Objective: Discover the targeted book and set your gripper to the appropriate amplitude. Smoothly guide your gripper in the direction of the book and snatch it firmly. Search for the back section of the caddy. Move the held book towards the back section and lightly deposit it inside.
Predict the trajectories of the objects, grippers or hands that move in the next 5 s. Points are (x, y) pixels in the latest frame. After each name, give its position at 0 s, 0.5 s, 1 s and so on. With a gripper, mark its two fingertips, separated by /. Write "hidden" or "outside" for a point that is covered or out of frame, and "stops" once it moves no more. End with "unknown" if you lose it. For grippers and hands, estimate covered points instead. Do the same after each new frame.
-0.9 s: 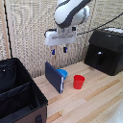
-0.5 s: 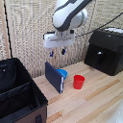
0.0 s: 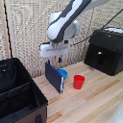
dark blue book: (54, 77) (54, 77) (54, 77) (54, 76) (52, 70) (52, 59) (53, 49) (53, 39) (49, 36) (41, 43) (31, 50)
gripper: (60, 62)/(50, 64) (60, 69)/(50, 72) (60, 73)/(50, 75) (56, 74)/(53, 74) (53, 66)/(51, 67) (53, 54)/(51, 54) (56, 45)/(54, 45) (57, 34)/(54, 34) (53, 32)/(50, 31) (45, 39)/(42, 38) (36, 44)/(33, 43)

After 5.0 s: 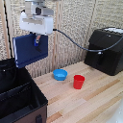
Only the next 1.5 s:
dark blue book: (31, 50) (19, 45) (7, 46) (0, 51)
gripper: (36, 44)/(33, 43) (25, 39)/(23, 38) (10, 35)/(7, 34) outside

